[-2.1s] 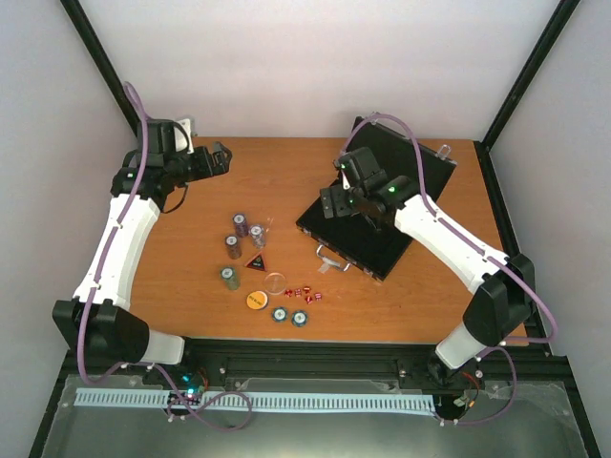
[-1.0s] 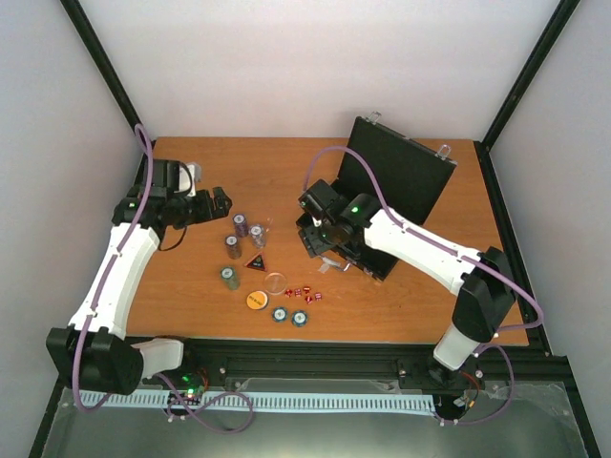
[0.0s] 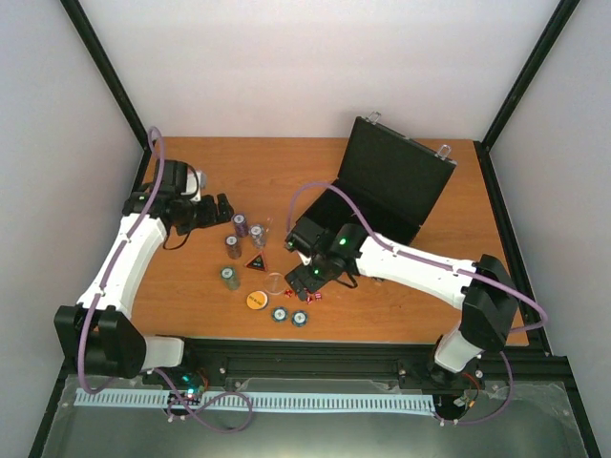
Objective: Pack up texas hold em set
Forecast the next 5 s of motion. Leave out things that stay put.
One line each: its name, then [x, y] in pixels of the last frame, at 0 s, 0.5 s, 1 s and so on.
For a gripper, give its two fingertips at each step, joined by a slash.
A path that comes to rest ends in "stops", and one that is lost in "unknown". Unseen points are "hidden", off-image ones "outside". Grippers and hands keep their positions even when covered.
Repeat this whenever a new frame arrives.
robot's left gripper: [201, 221]/[234, 212] [199, 224]/[232, 215] [200, 229]/[232, 220] [200, 230]/[233, 220] [201, 230]/[233, 221] [201, 231]/[233, 222] [201, 232]/[233, 222] [201, 232]/[233, 222] [219, 228]/[246, 220] [257, 203]/[285, 204] [267, 196]/[294, 197]
robot's right gripper: [295, 287]/[324, 266] [285, 325]/[308, 304] [288, 330]/[307, 316] [290, 326]/[309, 313] [290, 324]/[309, 312] [292, 323]/[307, 314] [293, 323]/[305, 315] [288, 305]/[301, 298] [300, 230]/[315, 230] [296, 179]/[310, 182] [295, 168]/[308, 173]

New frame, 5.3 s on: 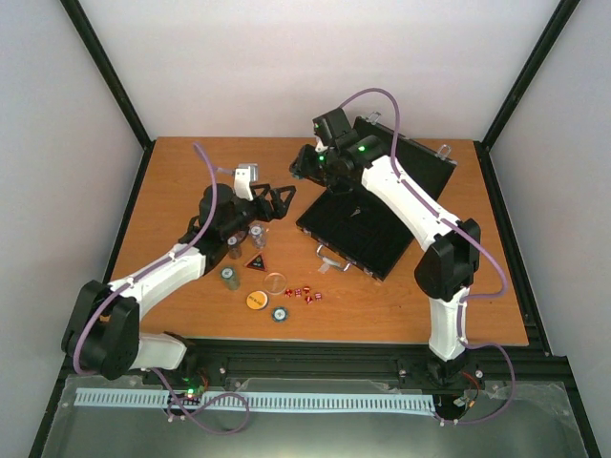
blue poker chip stack: [296, 175] [294, 175] [293, 175] [296, 171] [300, 167] [305, 164] [311, 167] [322, 171] [331, 178] [332, 190] [326, 191]
robot's left gripper: [271, 186]/[296, 189] [281, 182]/[305, 186] [279, 174]/[304, 177] [286, 165]/[308, 168] [302, 160]/[309, 162] [310, 157]/[314, 159] [316, 168]/[319, 171] [321, 172]/[324, 176] [332, 183]/[334, 186] [334, 196]/[335, 199] [325, 194]/[327, 197]
robot's right gripper: [292, 168]/[305, 174] [289, 169]/[301, 175] [288, 169]/[300, 176] [290, 165]/[302, 172] [293, 162]/[305, 168] [299, 158]/[310, 165] [293, 165]/[318, 178] [336, 152]/[366, 170] [362, 187]/[397, 198] [380, 201]/[414, 211] [360, 215]/[369, 217]

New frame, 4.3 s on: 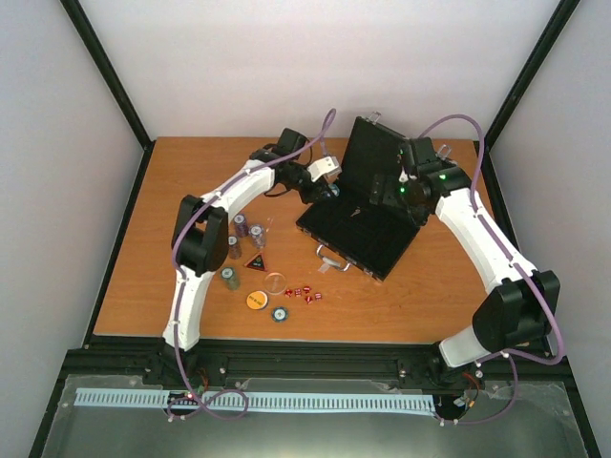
black poker case: [376, 199] [376, 199] [376, 199] [376, 199] [371, 204] [366, 210] stops
blue poker chip stack: [333, 190] [331, 191] [304, 184] [293, 187] [289, 192] [288, 193] [296, 195] hidden hidden hidden hidden
robot's left gripper: [333, 194]/[335, 198] [332, 196]/[334, 200] [303, 186]/[305, 190] [291, 191]/[293, 195] [288, 195]/[290, 199] [287, 197]/[289, 201] [289, 199]/[291, 204] [321, 205]/[322, 209] [319, 211]/[320, 215] stops
robot's right gripper: [374, 194]/[409, 204] [374, 209]/[387, 211] [329, 221]/[337, 222] [307, 217]/[316, 218] [300, 232]/[308, 232] [295, 251]/[304, 251] [315, 209]/[327, 208] [354, 208]/[368, 208] [375, 209]/[389, 211] [380, 211]/[393, 214] [379, 215]/[393, 218]

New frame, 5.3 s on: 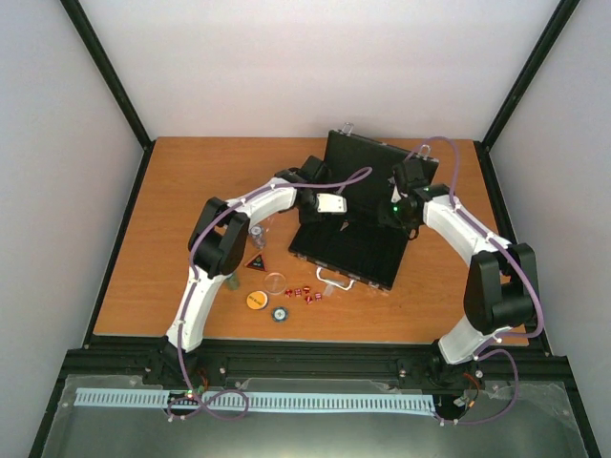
robot's left gripper: [318, 210]/[319, 219] [314, 201]/[315, 212] [313, 196]/[314, 210] [308, 189]/[311, 203] [307, 182]/[311, 198] [305, 163]/[312, 183] [260, 124]/[291, 147] [215, 153]/[255, 163] [200, 169]/[242, 178] [202, 179]/[243, 189] [203, 181]/[243, 192]
robot's right gripper: [379, 219]/[392, 222] [383, 222]/[396, 225] [382, 223]/[395, 226] [381, 225]/[394, 228] [380, 226]/[393, 229] [373, 225]/[397, 229] [333, 251]/[366, 244] [280, 305]/[312, 287] [268, 322]/[297, 306] [262, 317]/[288, 303] [264, 316]/[290, 302]

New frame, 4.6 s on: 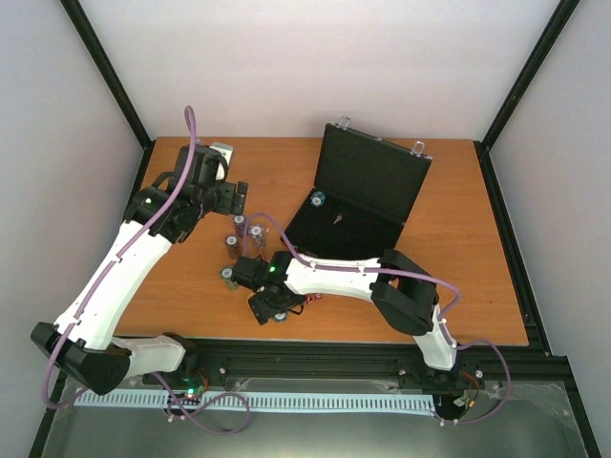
blue poker chip stack: [280, 314] [280, 314] [280, 314] [280, 314] hidden hidden hidden hidden hidden [307, 195] [304, 194]
robot's left gripper: [201, 179]/[242, 190] [203, 182]/[244, 193] [204, 183]/[244, 194] [204, 185]/[244, 196] [204, 186]/[244, 197] [203, 186]/[243, 197] [202, 186]/[242, 197] [208, 190]/[247, 201] [226, 197]/[260, 207] [264, 214]/[291, 224] [284, 194]/[308, 204]
robot's right gripper: [263, 315]/[290, 301] [265, 317]/[291, 304] [269, 319]/[292, 308] [273, 317]/[288, 310] [274, 317]/[287, 310] [270, 314]/[283, 307] [280, 283]/[294, 279] [298, 237]/[313, 236] [313, 207]/[327, 207] [309, 189]/[322, 192] [296, 190]/[309, 194]

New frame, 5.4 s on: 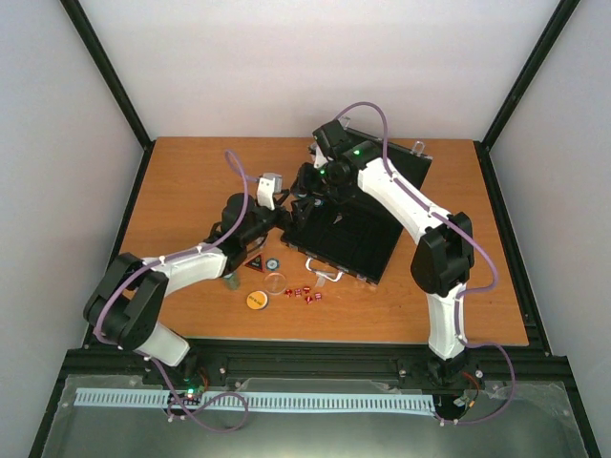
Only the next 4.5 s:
blue poker chip stack: [299, 194] [302, 187] [304, 181] [307, 175] [311, 172] [316, 170] [322, 176] [322, 192] [322, 207] [319, 207]
robot's left gripper: [291, 192]/[316, 200] [291, 185]/[316, 192] [295, 179]/[319, 185] [300, 169]/[317, 173] [316, 165]/[321, 167] [322, 167]/[324, 169] [324, 178]/[326, 181] [304, 207]/[305, 209] [318, 215]/[318, 218] [314, 210]/[315, 214]
robot's right gripper: [293, 190]/[306, 195] [296, 187]/[308, 192] [298, 181]/[310, 186] [302, 172]/[314, 177] [306, 166]/[318, 171] [312, 167]/[323, 173] [320, 170]/[332, 175] [359, 189]/[374, 193] [372, 202]/[387, 206] [374, 204]/[389, 209]

